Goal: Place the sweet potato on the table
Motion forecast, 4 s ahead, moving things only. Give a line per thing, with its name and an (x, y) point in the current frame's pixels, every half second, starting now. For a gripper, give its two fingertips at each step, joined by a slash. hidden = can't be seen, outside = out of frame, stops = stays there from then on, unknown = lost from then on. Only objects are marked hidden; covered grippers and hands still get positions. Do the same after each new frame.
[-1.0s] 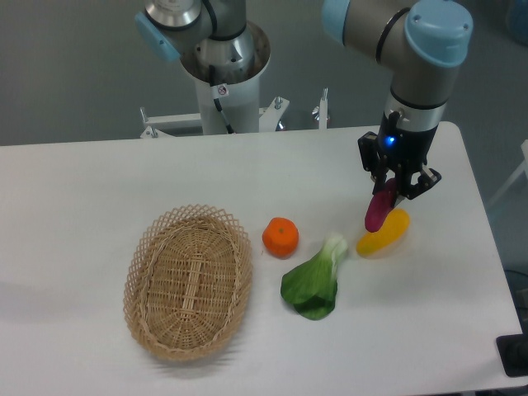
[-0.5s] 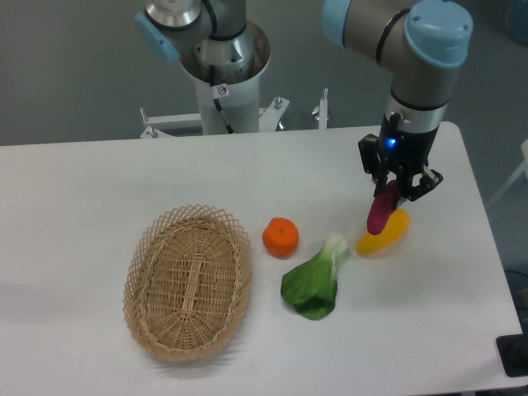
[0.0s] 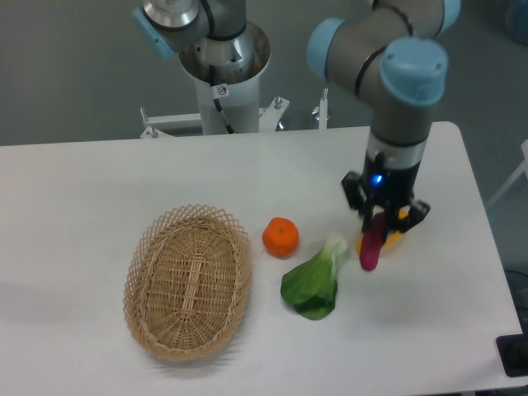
purple sweet potato: (373, 242) (342, 308) (308, 346) (290, 346) stops
gripper: (378, 236)/(371, 233) (347, 301)/(340, 299) (315, 341)/(308, 339) (296, 339)/(288, 337) (299, 341)/(285, 337) (317, 344)/(272, 331) (340, 336)/(288, 327) (373, 256)/(322, 238) (396, 197)/(350, 170)

